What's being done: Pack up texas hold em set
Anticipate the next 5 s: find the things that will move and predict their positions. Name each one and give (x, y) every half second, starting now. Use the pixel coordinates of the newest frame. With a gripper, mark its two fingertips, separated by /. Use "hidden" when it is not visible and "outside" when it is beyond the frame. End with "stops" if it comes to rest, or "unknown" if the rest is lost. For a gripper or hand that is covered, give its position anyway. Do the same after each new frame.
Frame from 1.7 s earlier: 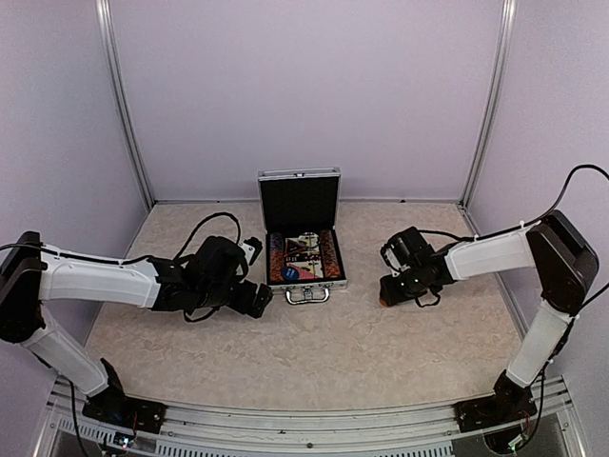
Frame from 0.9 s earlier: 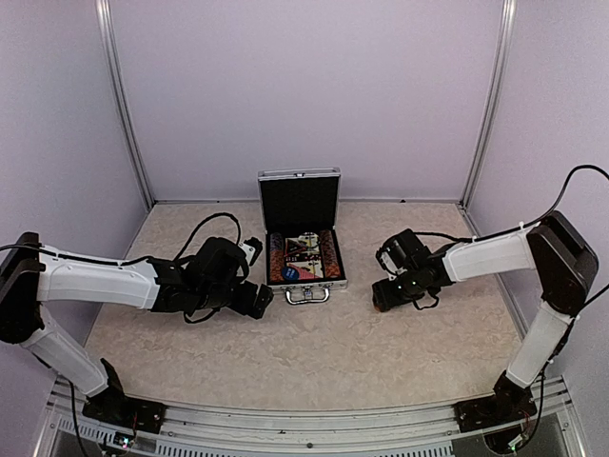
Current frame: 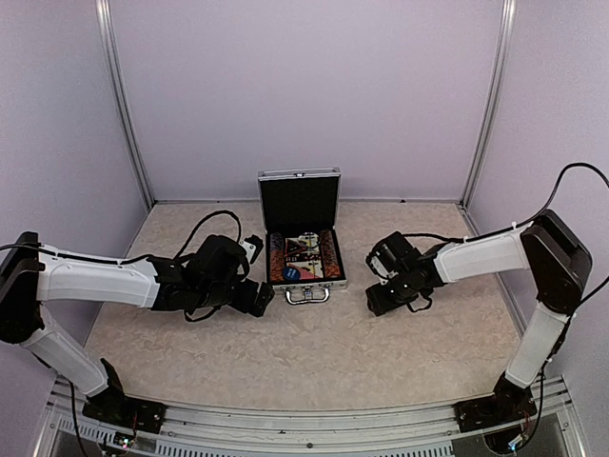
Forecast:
robot's left gripper: (238, 279)/(273, 295) (239, 281)/(273, 296) (239, 281)/(273, 296) (239, 281)/(273, 297) (240, 283)/(275, 298) (241, 286)/(275, 302) (241, 285)/(275, 301) (243, 282)/(278, 298) (244, 284)/(278, 301) stops

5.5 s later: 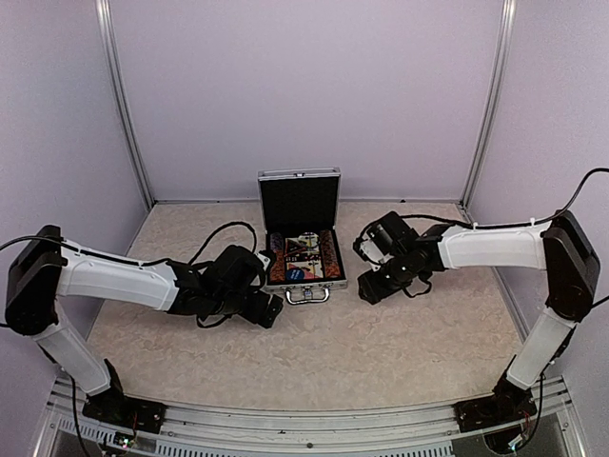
robot's left gripper: (247, 291)/(281, 308) (250, 288)/(284, 306) (252, 268)/(289, 283) (241, 276)/(277, 285) (241, 285)/(277, 295) stops
robot's right gripper: (360, 295)/(377, 286) (341, 275)/(358, 266) (336, 284)/(354, 274) (343, 309)/(366, 293) (337, 314)/(359, 299) (336, 313)/(357, 300) (337, 309)/(354, 297) (337, 306)/(351, 298) (338, 299)/(350, 291) (333, 302)/(352, 289) (334, 315)/(354, 301)

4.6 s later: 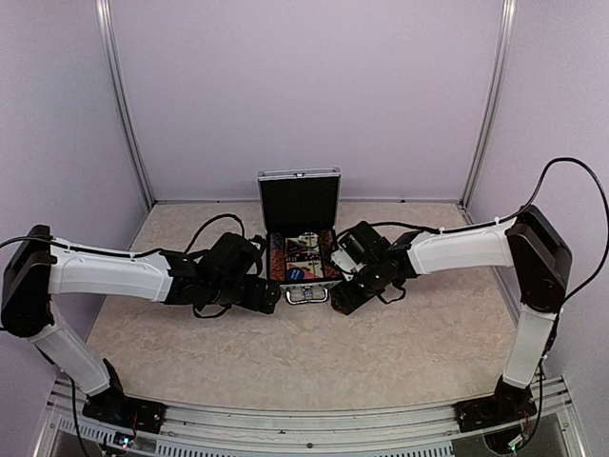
robot's right gripper: (333, 306)/(353, 293) (334, 315)/(354, 301) (335, 310)/(348, 301) (335, 304)/(348, 296) (336, 301)/(348, 293) (333, 304)/(351, 292) (330, 308)/(350, 295) (326, 311)/(348, 298) (329, 306)/(341, 299) (326, 312)/(345, 301) (323, 318)/(345, 305)

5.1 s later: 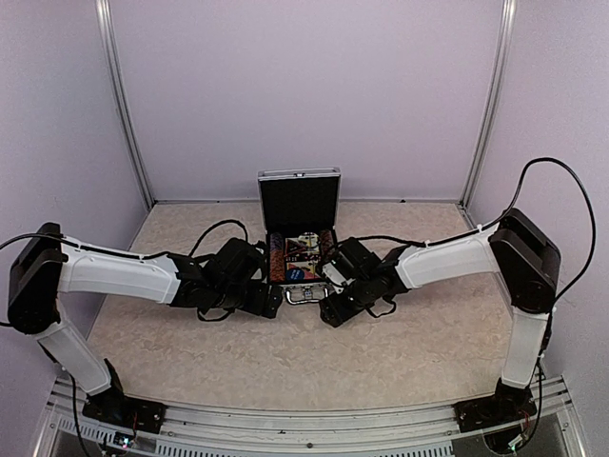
robot's right gripper: (322, 319)/(343, 306) (318, 325)/(342, 309) (314, 331)/(338, 313) (316, 329)/(334, 315) (318, 327)/(332, 316) (321, 322)/(335, 310) (309, 298)/(324, 287) (310, 291)/(324, 280) (310, 284)/(325, 273) (306, 269)/(320, 260) (309, 270)/(323, 261)

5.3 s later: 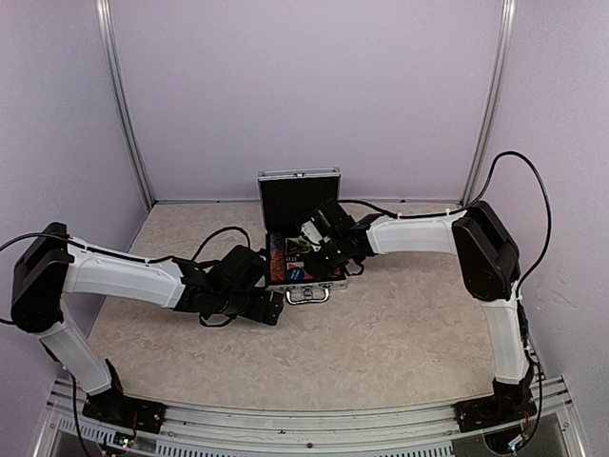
aluminium poker case: (303, 236) (303, 236) (303, 236) (303, 236) (303, 236) (303, 237) (303, 240) (305, 256) (305, 261) stops
robot's left gripper: (246, 297)/(282, 308) (249, 294)/(285, 304) (246, 263)/(284, 272) (222, 183)/(257, 179) (228, 172)/(253, 162) (249, 175)/(267, 164) (264, 189)/(275, 180) (266, 211)/(278, 201) (266, 221)/(286, 214) (253, 254)/(278, 246) (263, 276)/(288, 269)
robot's right gripper: (308, 269)/(323, 260) (304, 273)/(324, 261) (316, 259)/(343, 245) (350, 275)/(379, 266) (361, 292)/(388, 285) (354, 300)/(379, 294) (345, 278)/(367, 275) (351, 266)/(363, 269) (347, 267)/(360, 273) (345, 262)/(362, 269) (343, 258)/(360, 267)

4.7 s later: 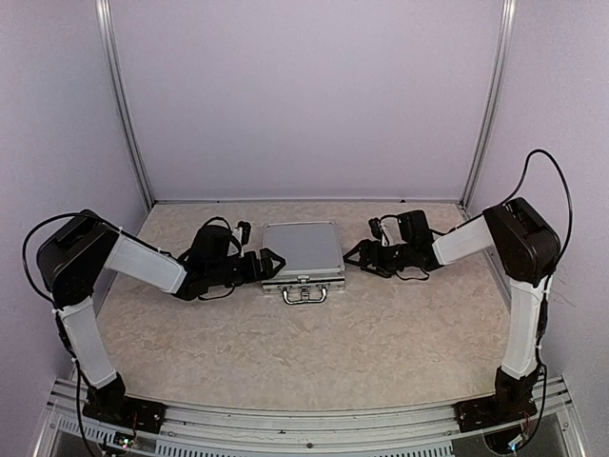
robot's left gripper: (259, 270)/(284, 262) (264, 276)/(288, 270) (266, 276)/(289, 270) (267, 277)/(292, 271) (277, 284)/(303, 279) (276, 262)/(302, 257) (273, 252)/(293, 249) (278, 270)/(304, 267) (276, 263)/(302, 258) (265, 274)/(292, 268) (274, 276)/(301, 270)
robot's right gripper: (343, 259)/(361, 267) (342, 259)/(360, 267) (342, 259)/(360, 266) (357, 264)/(381, 269) (338, 264)/(360, 264) (330, 275)/(352, 271) (357, 237)/(380, 235) (344, 242)/(369, 243) (337, 249)/(360, 251) (336, 252)/(358, 254) (336, 255)/(356, 257)

